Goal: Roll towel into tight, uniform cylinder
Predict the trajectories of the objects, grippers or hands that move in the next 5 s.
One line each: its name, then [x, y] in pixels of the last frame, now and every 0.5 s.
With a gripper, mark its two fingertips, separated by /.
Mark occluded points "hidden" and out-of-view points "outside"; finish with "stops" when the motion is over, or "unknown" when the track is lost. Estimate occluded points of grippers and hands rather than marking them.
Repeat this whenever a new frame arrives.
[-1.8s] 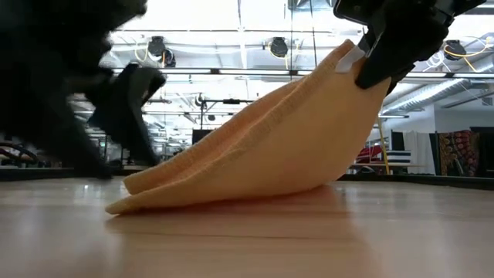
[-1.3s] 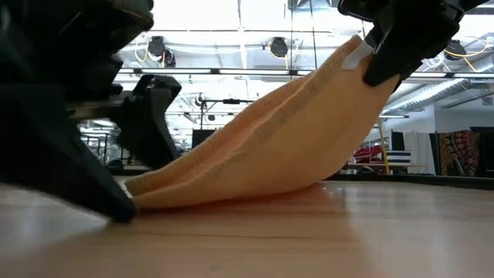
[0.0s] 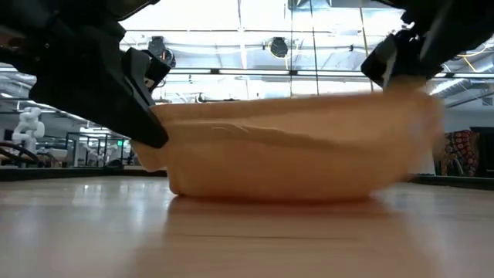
orange waffle-weave towel: [289, 145] [292, 157] [295, 168] [297, 166] [294, 108] [300, 111] [308, 130] [313, 149] [308, 168] [311, 189] [313, 198]
robot's left gripper: [173, 127]/[172, 127] [184, 133]/[183, 133] [180, 134]/[179, 134] [159, 126]/[158, 125] outside [92, 41]/[90, 37] [143, 41]/[142, 38] [136, 53]/[135, 49] [166, 142]/[166, 140] [200, 159]/[200, 157] [189, 188]/[192, 169]
robot's right gripper: [425, 67]/[391, 95] outside/[489, 156] outside/[460, 214] outside outside outside outside outside outside [481, 165]/[479, 168] [482, 168]/[461, 193]

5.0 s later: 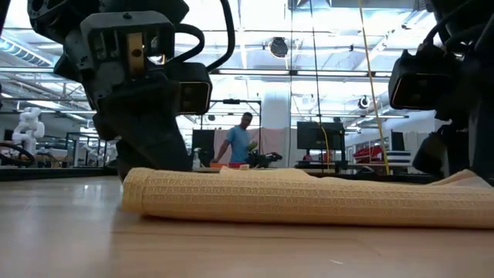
orange waffle-weave towel: [313, 198] [313, 198] [313, 198] [313, 198] [313, 198] [311, 200] [309, 190] [313, 139] [326, 159] [336, 175] [337, 180]
robot's left gripper: [189, 188]/[192, 169] [168, 160]/[165, 137] [216, 32]/outside [193, 125]/[142, 131] [207, 169]/[175, 188] [207, 180]/[193, 187] [173, 157]/[166, 154] [186, 62]/[185, 57] [205, 79]/[204, 74] [227, 133]/[227, 129] [227, 142]/[227, 138]
robot's right gripper: [482, 168]/[461, 193] outside/[448, 127] outside/[484, 165] outside/[486, 164] outside outside/[491, 224] outside outside outside outside outside

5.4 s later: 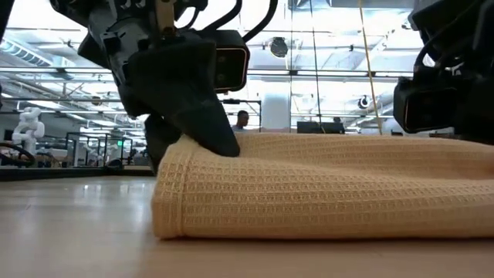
orange waffle-weave towel: [340, 186] [340, 188] [340, 189] [340, 189] [340, 189] [340, 189] [340, 193] [340, 193] [340, 196] [340, 190] [346, 183]
robot's left gripper: [234, 160]/[237, 136] [225, 168]/[234, 120] [219, 100]/[212, 13] [254, 100]/[252, 43] [270, 89]/[261, 3] [278, 86]/[260, 17] [300, 107]/[316, 89] [312, 99]/[334, 68] [285, 150]/[302, 159] [288, 179]/[304, 187] [306, 199]/[308, 198]

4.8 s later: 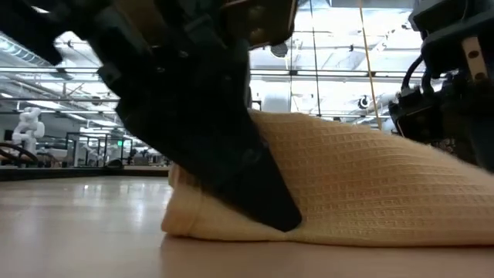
orange waffle-weave towel: [340, 187] [355, 178] [349, 168] [338, 177] [332, 180] [332, 181] [323, 167] [306, 164] [304, 167] [305, 168] [305, 173]
robot's left gripper: [296, 198]/[297, 198] [321, 181]/[321, 179] [302, 165]/[303, 162] [267, 172]/[269, 169] [251, 178]/[252, 175] [251, 170]/[252, 166] [210, 117]/[215, 63] [238, 8]/outside [235, 20]/outside [274, 91]/[267, 75] [282, 91]/[270, 81]
robot's right gripper: outside outside outside/[473, 142] outside/[475, 169] outside/[466, 197] outside outside outside [470, 183]/[470, 183] stops

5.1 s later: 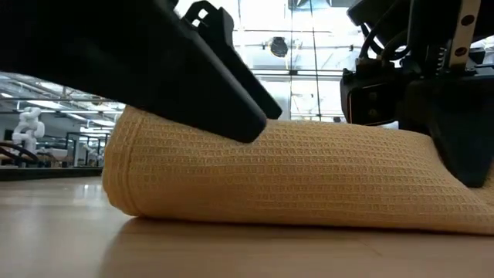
orange waffle-weave towel: [305, 175] [305, 175] [309, 170] [315, 161] [321, 156] [323, 163] [316, 173] [312, 181] [302, 174] [293, 178] [287, 191]
robot's left gripper: [283, 103]/[266, 105] [282, 119]/[270, 148] [276, 153]/[262, 201] [269, 189]/[270, 196] [287, 145]/[288, 141] [272, 130]/[273, 127] [253, 163]/[254, 161] [231, 182]/[232, 179] [223, 166]/[226, 157] [188, 80]/[176, 29] [215, 86]/[171, 31]
robot's right gripper: [467, 181]/[467, 181] [466, 179]/[466, 179] [466, 178]/[466, 178] [463, 172]/[462, 175] [482, 63]/[457, 114] [483, 66]/[425, 120] [443, 107]/[385, 159] [457, 169]/[386, 192] [422, 196]/[382, 206] [435, 209]/[430, 210] [448, 209]/[447, 209]

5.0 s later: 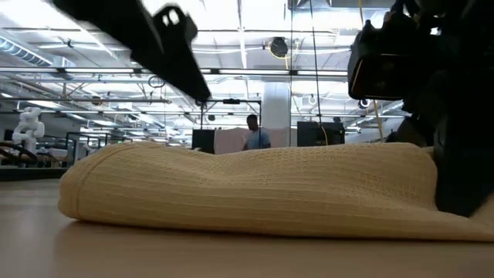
orange waffle-weave towel: [287, 191] [278, 189] [278, 181] [294, 159] [299, 162] [303, 164] [295, 165] [280, 164] [264, 164] [249, 165] [233, 166]
robot's left gripper: [215, 86]/[171, 31] [230, 154]/[191, 163] [204, 201]/[171, 220] [210, 154]/[207, 151] [211, 161]/[212, 159] [206, 154]/[207, 151] [201, 148]/[202, 145] [197, 147]/[198, 144] [135, 104]/[133, 95] [110, 100]/[93, 61] [97, 64]/outside
robot's right gripper: [448, 209]/[447, 209] [454, 189]/[453, 189] [428, 178]/[428, 179] [435, 95]/[419, 125] [412, 35]/[382, 101] outside/[410, 136] [452, 152]/[389, 170] [422, 179]/[394, 182] [410, 166]/[409, 167] [377, 158]/[377, 158] [358, 165]/[357, 166]

